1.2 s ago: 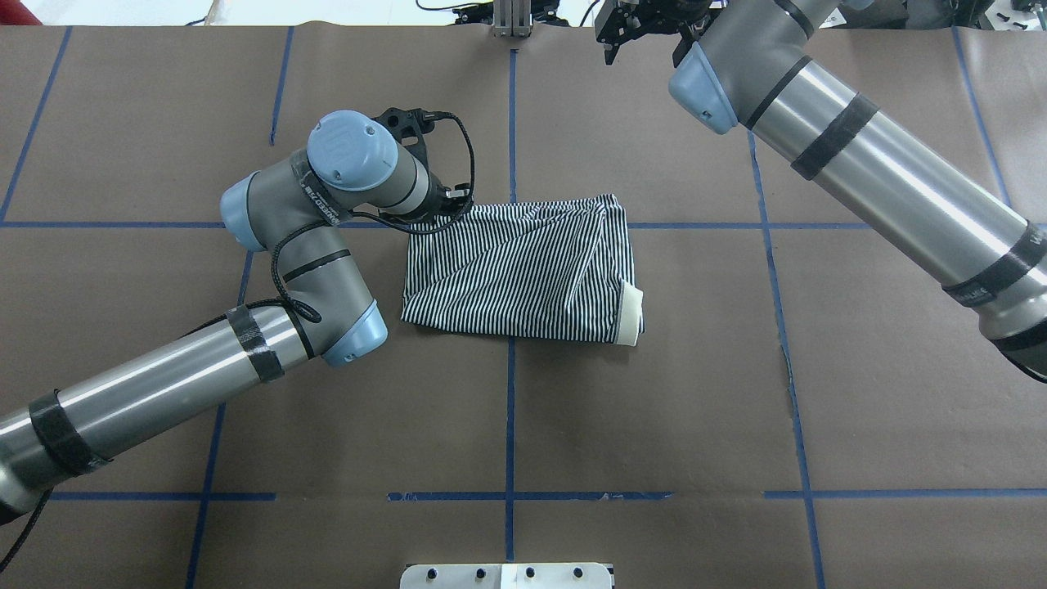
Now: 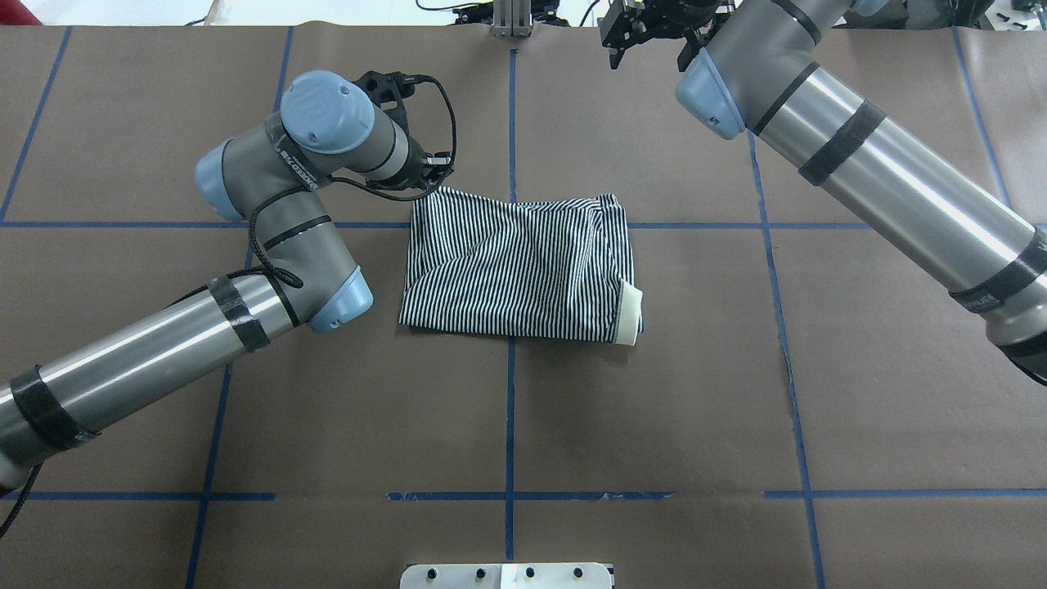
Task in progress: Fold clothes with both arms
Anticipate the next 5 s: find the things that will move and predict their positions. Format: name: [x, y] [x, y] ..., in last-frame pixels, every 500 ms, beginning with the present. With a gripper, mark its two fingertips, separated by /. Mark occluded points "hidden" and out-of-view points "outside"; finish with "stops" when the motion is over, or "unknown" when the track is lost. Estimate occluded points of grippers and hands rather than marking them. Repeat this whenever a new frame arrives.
robot's left gripper: [427, 185]/[428, 185] [413, 169]/[414, 169] [378, 151]/[412, 147] [258, 108]/[318, 109] [56, 101]/[130, 119] outside outside outside outside outside outside
robot's right gripper: [614, 66]/[676, 68] [616, 68]/[678, 71] [631, 63]/[693, 66] [723, 61]/[786, 61] [922, 91]/[986, 76] outside outside outside outside stops

